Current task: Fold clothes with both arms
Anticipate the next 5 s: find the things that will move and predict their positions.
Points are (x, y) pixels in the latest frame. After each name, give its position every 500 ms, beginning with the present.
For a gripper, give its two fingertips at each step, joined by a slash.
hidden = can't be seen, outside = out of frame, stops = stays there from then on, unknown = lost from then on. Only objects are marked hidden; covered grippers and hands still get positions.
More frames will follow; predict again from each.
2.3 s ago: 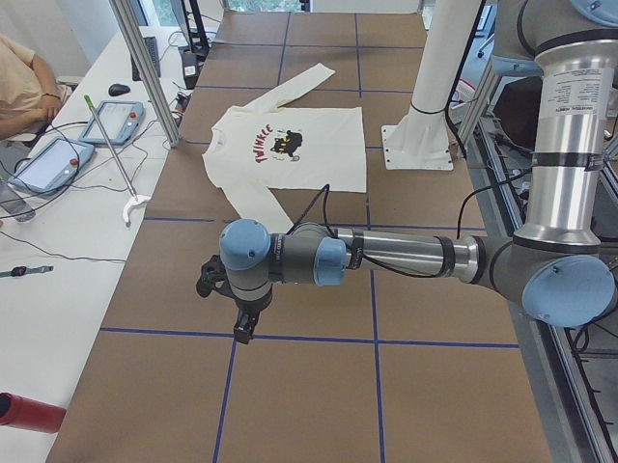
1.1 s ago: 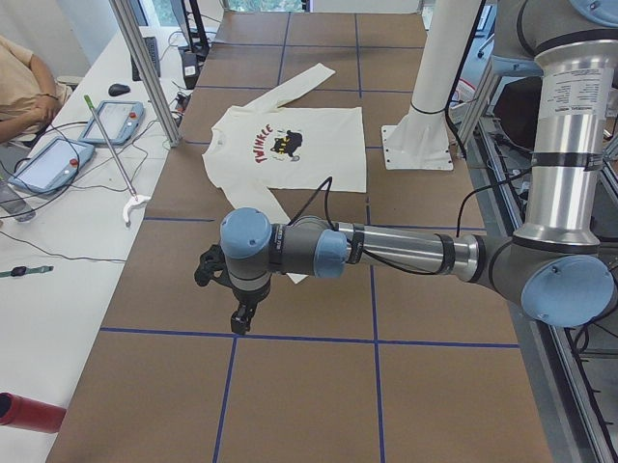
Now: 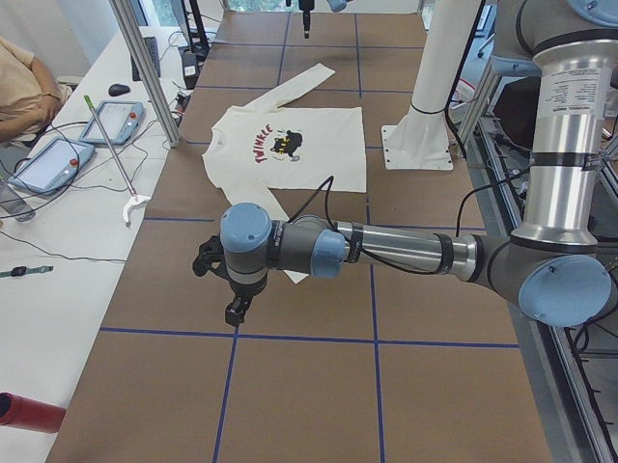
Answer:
robot's left gripper: (241, 319)/(259, 287) (237, 318)/(257, 286) (239, 313)/(259, 282) (239, 312)/(259, 281) (240, 313)/(259, 281) (240, 312)/(259, 281) (241, 310)/(260, 279) (244, 309)/(263, 278) stops
robot's right gripper: (307, 38)/(306, 32) (307, 59)/(310, 53) (311, 65)/(315, 59) (315, 66)/(319, 61) (317, 68)/(321, 62) (318, 68)/(321, 65) (320, 65)/(320, 65) (310, 68)/(311, 68) (283, 81)/(283, 81) (266, 128)/(266, 128) (273, 162)/(273, 162)

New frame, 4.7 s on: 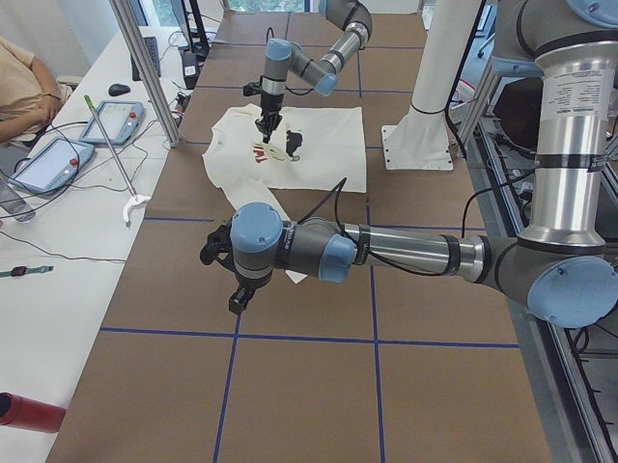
robot's left gripper: (243, 306)/(262, 275) (247, 304)/(266, 273) (255, 291)/(272, 259) (266, 280)/(278, 249) (274, 290)/(282, 262) (288, 298)/(292, 271) (296, 292)/(299, 268) (298, 288)/(302, 268) (298, 282)/(301, 269) (298, 263)/(299, 259) (295, 241)/(295, 240)
robot's right gripper: (266, 142)/(266, 142) (277, 169)/(277, 169) (282, 179)/(283, 179) (262, 170)/(276, 164) (256, 125)/(269, 122) (270, 75)/(280, 73) (273, 68)/(283, 67) stops

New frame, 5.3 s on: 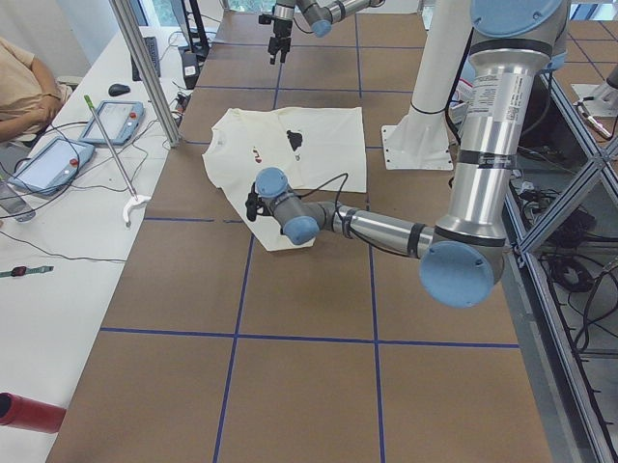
cream long-sleeve shirt: (281, 160) (282, 156) (284, 152) stops
robot's left gripper: (280, 187)/(280, 186) (271, 126)/(271, 125) (284, 107)/(284, 107) (286, 106)/(286, 105) (291, 102)/(291, 101) (277, 101)/(277, 90) (261, 126)/(263, 115) (272, 144)/(274, 133) (275, 151)/(277, 139) stops
robot's right gripper: (271, 62)/(281, 60) (284, 52)/(291, 49) (286, 48)/(293, 45) (286, 48)/(292, 45) (286, 48)/(292, 45) (287, 56)/(293, 52) (306, 81)/(315, 78) (337, 93)/(346, 90) (353, 107)/(359, 103) (355, 114)/(360, 109) (355, 112)/(358, 111)

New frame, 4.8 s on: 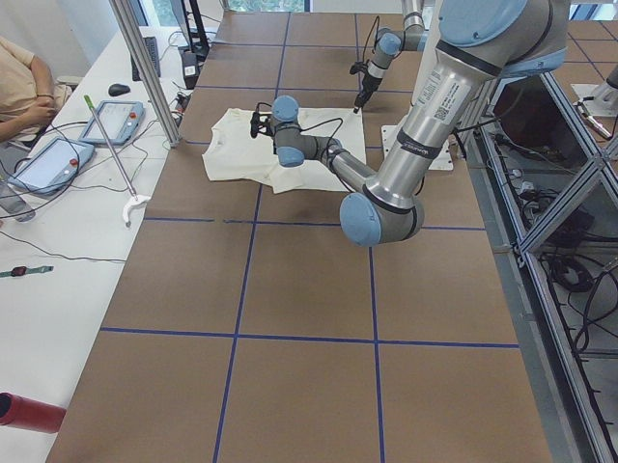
robot's left gripper: (276, 151)/(277, 139) (277, 153)/(278, 141) (309, 169)/(308, 156) (348, 180)/(344, 169) (363, 193)/(358, 183) (364, 196)/(360, 187) (364, 192)/(363, 190) (370, 174)/(370, 174) (376, 154)/(375, 154) (325, 139)/(325, 139) (272, 157)/(272, 156)
robot's right gripper: (355, 114)/(359, 110) (356, 110)/(357, 110) (356, 103)/(356, 103) (356, 104)/(357, 104) (356, 104)/(357, 104) (356, 103)/(356, 103) (356, 103)/(356, 103) (361, 100)/(361, 100) (368, 86)/(368, 86) (324, 87)/(325, 87) (287, 94)/(287, 94)

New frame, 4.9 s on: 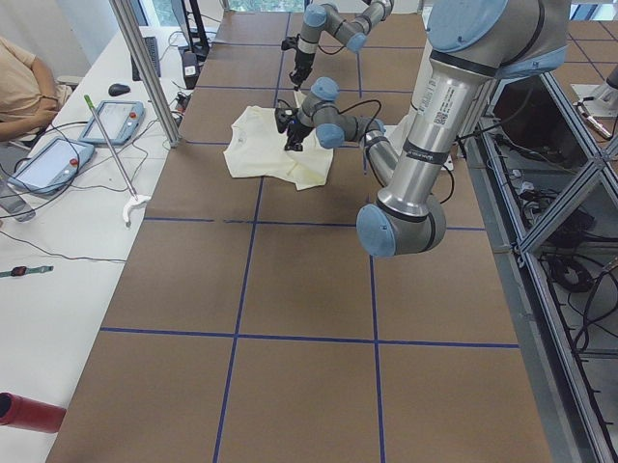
cream long-sleeve shirt: (280, 144) (274, 144) (268, 144) (262, 144) (260, 144) stops
robot's left gripper: (278, 153)/(278, 153) (247, 177)/(247, 176) (243, 189)/(243, 188) (241, 183)/(241, 183) (238, 179)/(238, 179) (240, 184)/(240, 184) (242, 192)/(242, 192) (243, 191)/(243, 186) (244, 184)/(243, 174) stops
robot's right gripper: (291, 93)/(291, 93) (267, 103)/(267, 103) (255, 105)/(256, 105) (247, 101)/(248, 101) (244, 96)/(244, 96) (241, 100)/(241, 100) (233, 103)/(238, 101) (232, 102)/(244, 98) (260, 106)/(272, 102) (280, 104)/(291, 100) (285, 108)/(295, 104)

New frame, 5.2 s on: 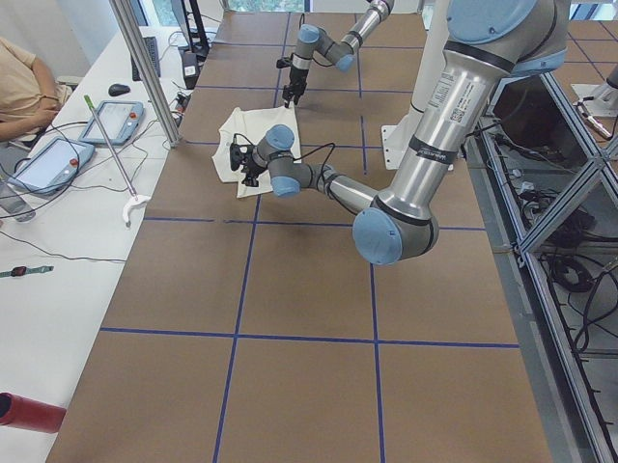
cream long-sleeve shirt: (258, 148) (259, 146) (277, 139) (307, 130) (332, 122) (339, 122) stops
robot's left gripper: (243, 183)/(243, 173) (244, 183)/(243, 174) (245, 181)/(244, 171) (250, 172)/(250, 162) (268, 156)/(266, 146) (303, 148)/(300, 136) (312, 156)/(308, 143) (316, 159)/(311, 147) (319, 162)/(314, 151) (319, 162)/(315, 153) (311, 155)/(311, 155)
robot's right gripper: (287, 109)/(294, 106) (291, 107)/(292, 106) (305, 96)/(306, 96) (364, 86)/(364, 86) (378, 87)/(380, 86) (349, 74)/(359, 73) (324, 67)/(336, 68) (312, 72)/(324, 73) (309, 73)/(322, 75) stops

